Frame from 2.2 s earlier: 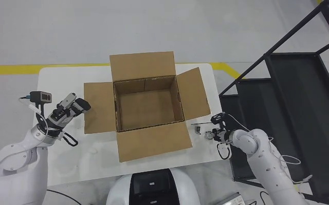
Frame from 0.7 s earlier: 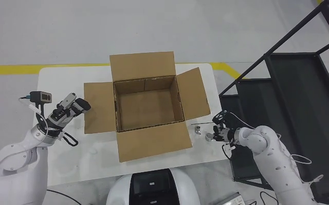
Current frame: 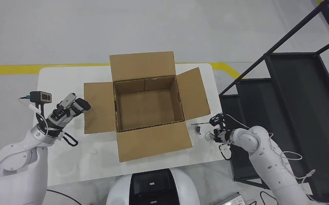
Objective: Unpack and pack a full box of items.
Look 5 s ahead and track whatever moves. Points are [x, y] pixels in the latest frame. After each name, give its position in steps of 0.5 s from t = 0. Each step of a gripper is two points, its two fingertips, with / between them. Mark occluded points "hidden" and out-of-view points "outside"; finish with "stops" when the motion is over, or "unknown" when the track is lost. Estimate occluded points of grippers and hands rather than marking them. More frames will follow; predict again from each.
white tape roll: [209, 137] [209, 137] [211, 134] [222, 112] [190, 106] [162, 101] [154, 103] [150, 111] [146, 120] [143, 122] [141, 122]
robot's right gripper: [209, 137]/[215, 133] [207, 138]/[215, 133] [211, 133]/[212, 132] [220, 110]/[220, 110] [191, 102]/[191, 102] [160, 98]/[161, 97] [158, 97]/[158, 96] [154, 108]/[163, 95] [167, 109]/[184, 84] [217, 110]/[236, 98] [200, 131]/[217, 116]

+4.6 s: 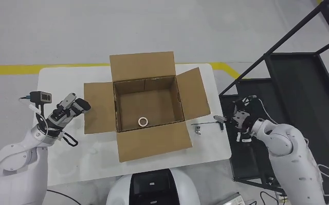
small metal fitting: [197, 130] [197, 130] [197, 130] [197, 130] [197, 130] [199, 128] [207, 117] [215, 106] [215, 99] [181, 107] [148, 116]
robot's right gripper: [213, 118]/[230, 104] [196, 134]/[213, 119] [190, 138]/[206, 124] [197, 141]/[214, 126] [190, 142]/[208, 127] [191, 139]/[202, 130] [198, 134]/[198, 134] [217, 126]/[217, 125] [209, 100]/[210, 100] [157, 108]/[158, 108] [139, 118]/[144, 107]

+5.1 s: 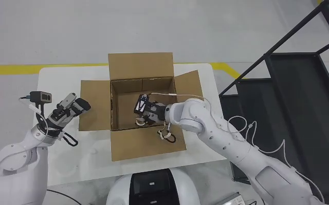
small metal fitting: [141, 117] [146, 116] [149, 115] stops
green T-handle hex key: hidden hidden [212, 123] [212, 123] [212, 123] [211, 123] [209, 123] [218, 110] [219, 92] [161, 102] [136, 105]
robot's right gripper: [137, 121]/[143, 104] [177, 107]/[199, 85] [210, 120]/[233, 109] [208, 128]/[229, 121] [210, 127]/[225, 123] [211, 128]/[226, 124] [217, 125]/[218, 125] [226, 114]/[227, 114] [236, 89]/[236, 89] [169, 96]/[169, 95] [148, 98]/[149, 98]

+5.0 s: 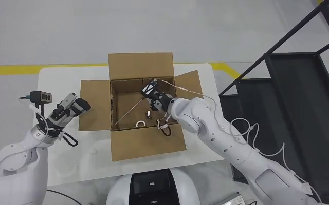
green T-handle hex key: [136, 105] [151, 109] stops
robot's left gripper: [89, 100]/[72, 95] [89, 100]/[72, 95] [89, 100]/[72, 95] [58, 97]/[45, 88] [84, 96]/[81, 81] [90, 97]/[79, 84] [116, 94]/[112, 84] [127, 93]/[129, 82] [124, 95]/[125, 85] [120, 95]/[116, 88] [113, 95]/[108, 88]
robot's right gripper: [148, 98]/[149, 98] [135, 116]/[151, 95] [164, 120]/[167, 93] [199, 97]/[195, 87] [197, 91]/[199, 88] [215, 88]/[216, 83] [194, 103]/[195, 97] [166, 122]/[167, 107] [150, 127]/[156, 113] [171, 114]/[175, 102] [179, 138]/[185, 127]

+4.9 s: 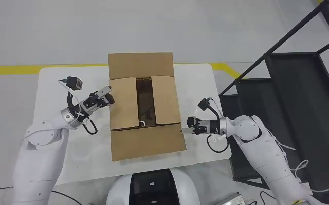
cardboard box: [145, 105] [143, 99] [142, 96] [142, 95] [142, 95] [142, 95] [142, 95] [141, 96] [141, 101] [141, 106] [141, 107]
robot's left gripper: [114, 95]/[109, 88] [113, 96]/[108, 89] [113, 95]/[110, 88] [121, 106]/[120, 106] [123, 109]/[128, 107] [121, 112]/[126, 110] [123, 113]/[128, 112] [124, 115]/[130, 114] [125, 114]/[130, 113] [123, 113]/[129, 111] [123, 106]/[130, 105]
robot's right gripper: [181, 132]/[188, 122] [174, 154]/[173, 139] [176, 139]/[171, 123] [162, 127]/[167, 112] [170, 109]/[176, 96] [173, 75]/[184, 70] [165, 70]/[178, 69] [167, 67]/[173, 65] [170, 77]/[170, 70] [167, 104]/[165, 93] [168, 106]/[162, 94]

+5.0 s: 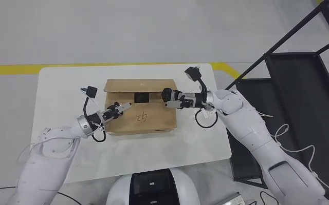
robot's left gripper: [123, 106]/[130, 105] [122, 107]/[128, 105] [119, 100]/[124, 99] [110, 100]/[117, 93] [107, 101]/[114, 93] stops
robot's right gripper: [168, 106]/[162, 94] [163, 96]/[164, 93] [161, 100]/[163, 99] [161, 100]/[162, 98] [168, 99]/[170, 93] [193, 115]/[202, 106] [197, 122]/[208, 113] [197, 122]/[207, 113] [199, 116]/[215, 110] [201, 113]/[221, 109] [204, 114]/[217, 111]

